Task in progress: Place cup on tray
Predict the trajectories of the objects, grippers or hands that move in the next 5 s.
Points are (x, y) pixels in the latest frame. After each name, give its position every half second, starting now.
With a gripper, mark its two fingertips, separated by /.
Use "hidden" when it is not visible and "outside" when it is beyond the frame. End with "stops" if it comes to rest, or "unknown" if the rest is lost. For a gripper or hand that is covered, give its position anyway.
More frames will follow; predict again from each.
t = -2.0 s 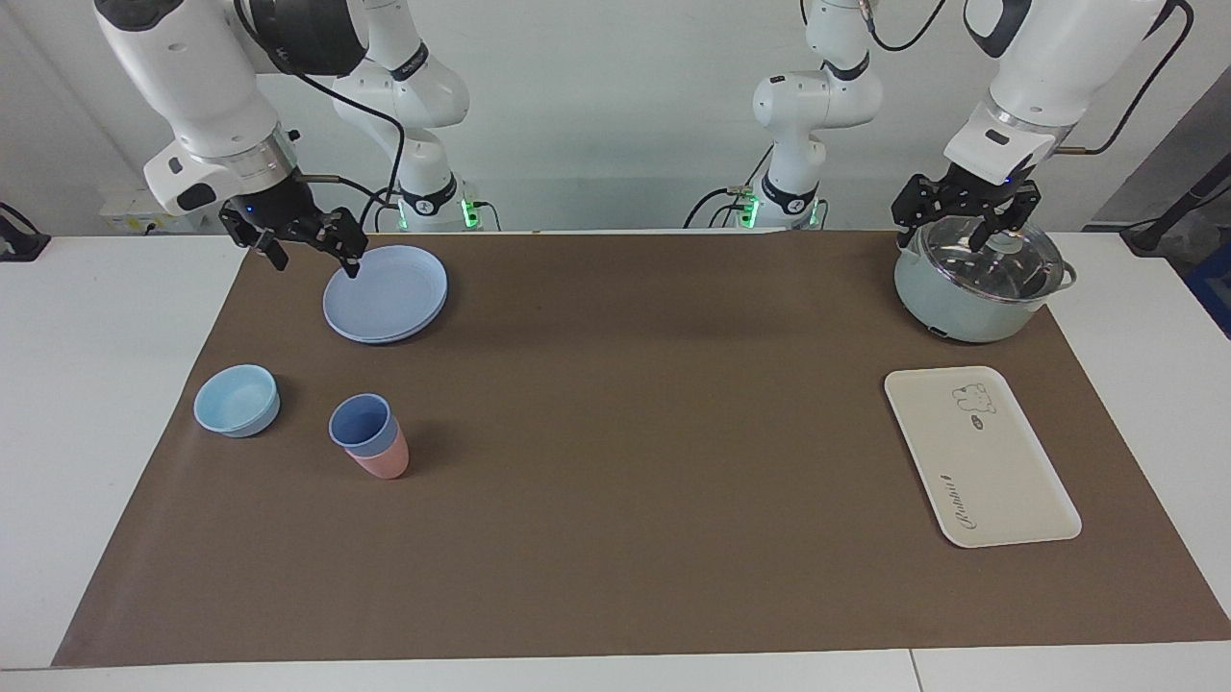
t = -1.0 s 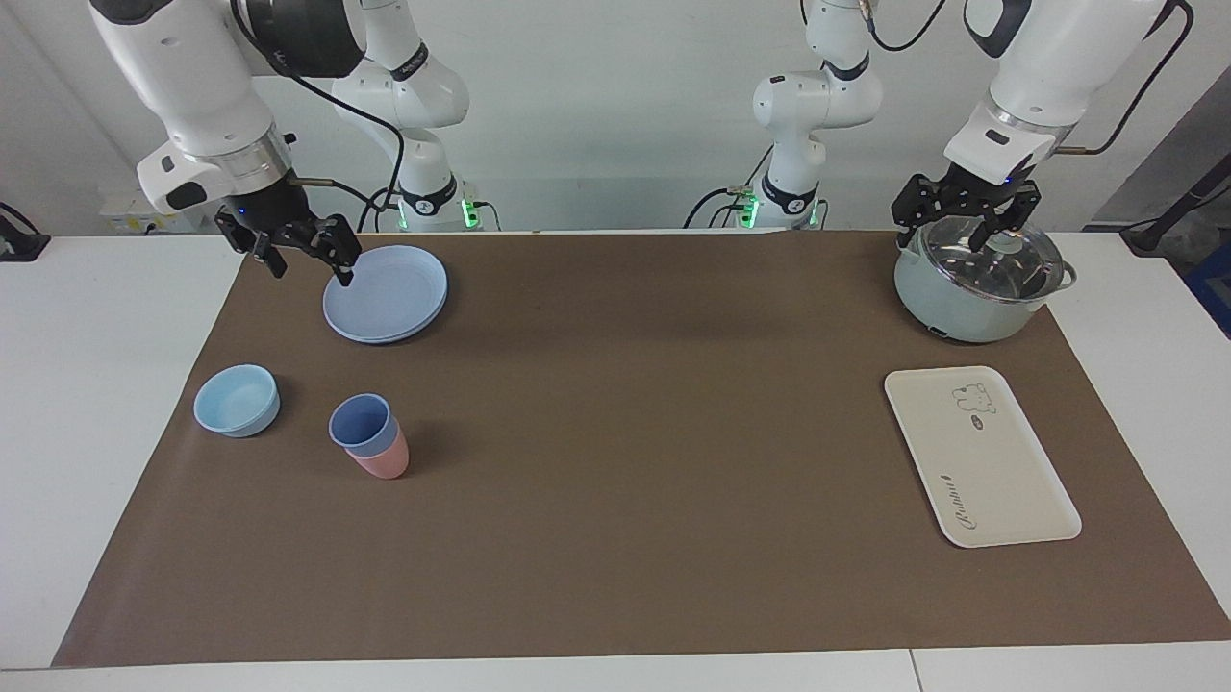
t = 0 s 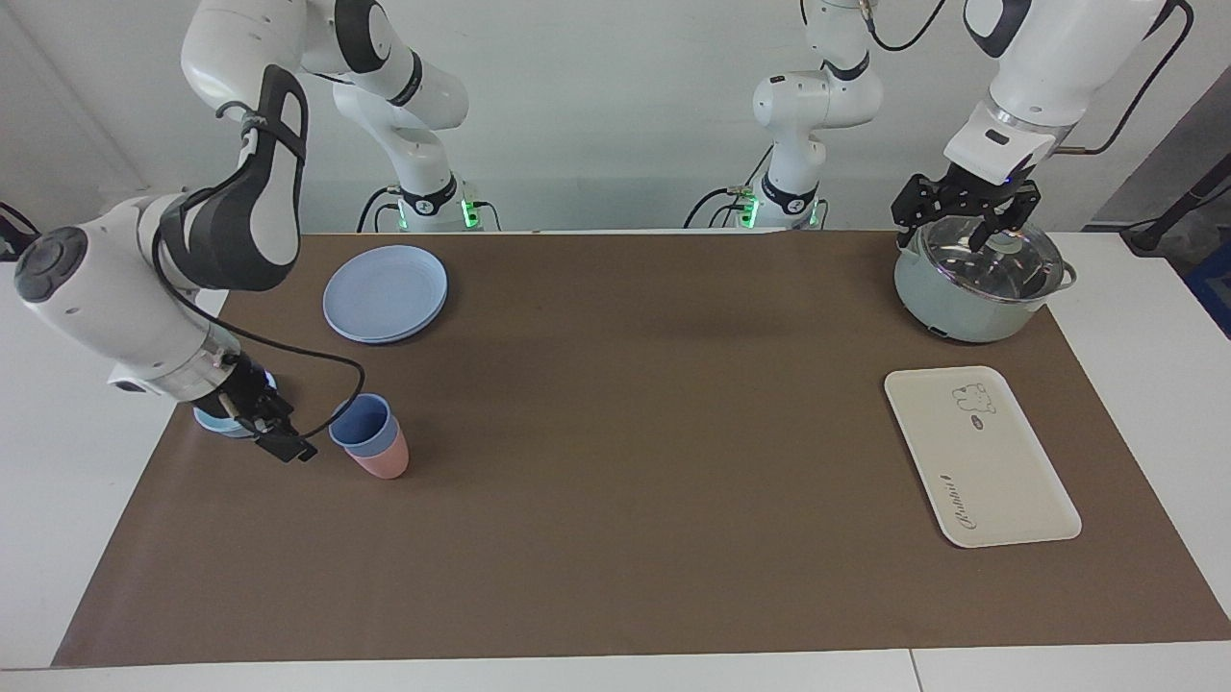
blue cup: (367, 429) (367, 429) (367, 429) (375, 427) (404, 418) (466, 386) (554, 363) (622, 338) (635, 328) stops
pink cup: (375, 446) (375, 446) (375, 446) (382, 445) (408, 434) (468, 405) (551, 383) (615, 360) (629, 354) stops
robot's left gripper: (907, 241)/(974, 244) (907, 241)/(974, 244) (907, 241)/(974, 244) (907, 241)/(974, 244) (907, 241)/(974, 244) (907, 241)/(974, 244) (907, 241)/(974, 244) (905, 241)/(973, 244) (793, 272)/(854, 275) (682, 282)/(735, 287) (647, 315)/(693, 319)
robot's right gripper: (289, 425)/(309, 464) (324, 460)/(335, 503) (360, 453)/(366, 497) (382, 439)/(387, 484) (407, 430)/(411, 470) (472, 393)/(482, 430) (553, 374)/(564, 413) (617, 357)/(627, 395) (619, 348)/(629, 385) stops

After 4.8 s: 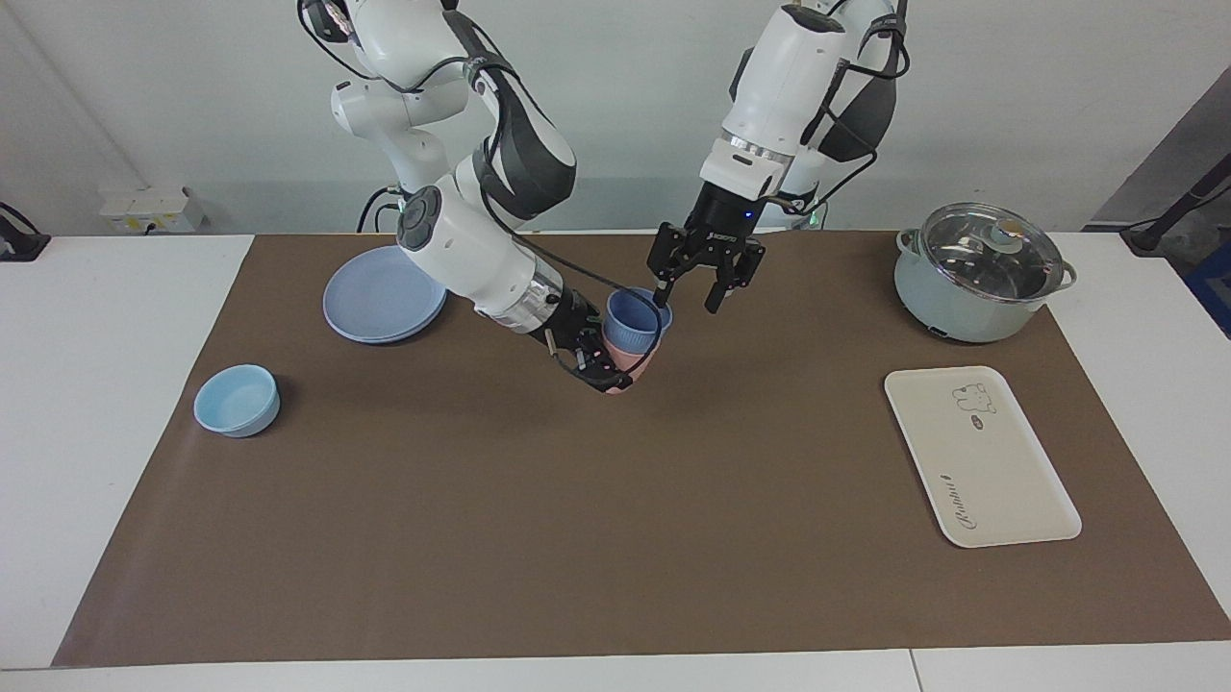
blue cup: (635, 325) (635, 325) (649, 313) (756, 301) (898, 346) (1008, 403) (987, 425) stops
pink cup: (629, 356) (629, 356) (628, 356) (603, 366) (514, 393) (418, 423) (379, 439) (366, 443) stops
robot's left gripper: (661, 305)/(709, 309) (640, 328)/(672, 331) (672, 315)/(674, 315) (800, 284)/(802, 284) (1013, 327)/(1014, 326) (1033, 402)/(1034, 401) (1014, 416)/(1017, 415) (1018, 381)/(1065, 373) (898, 330)/(962, 335) (897, 259)/(966, 266) (909, 257)/(978, 263)
robot's right gripper: (617, 346)/(628, 383) (617, 346)/(628, 383) (616, 347)/(627, 384) (596, 359)/(603, 398) (508, 390)/(505, 432) (426, 415)/(417, 457) (398, 429)/(385, 471) (385, 435)/(370, 475) (342, 436)/(330, 478) (285, 402)/(316, 423) (292, 346)/(355, 345)

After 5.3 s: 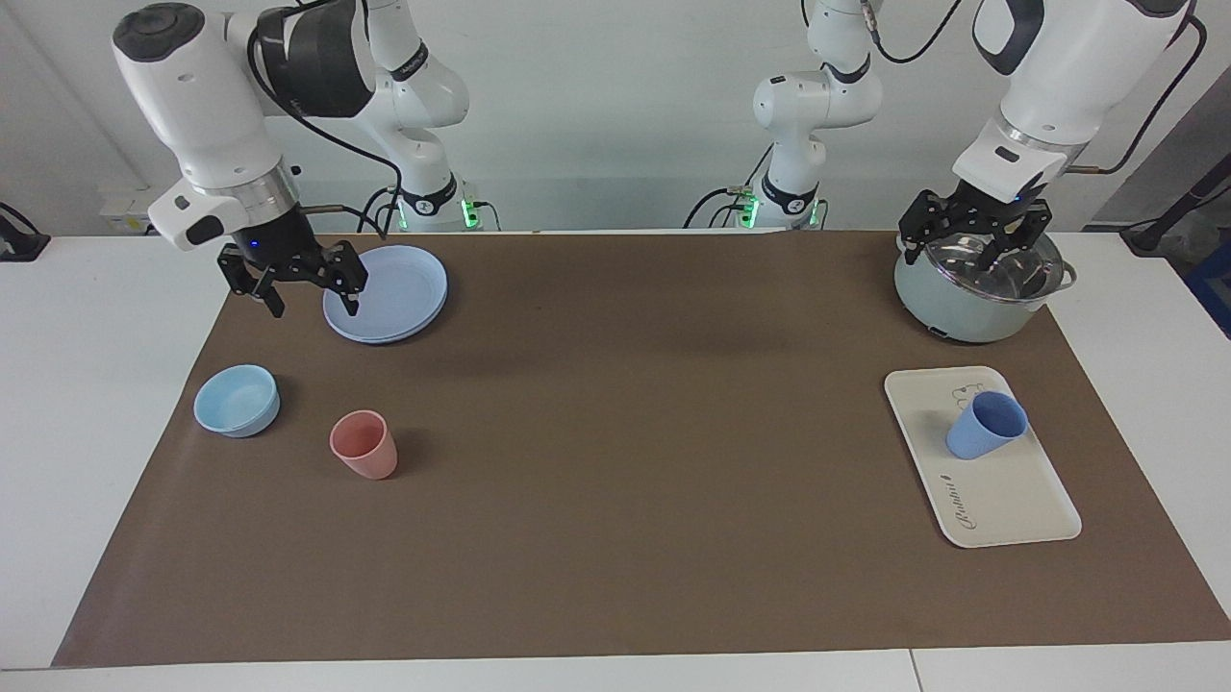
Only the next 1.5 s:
robot's right gripper: (285, 314)/(353, 313) (251, 259)/(326, 260) (264, 248)/(336, 251) (275, 245)/(347, 249)

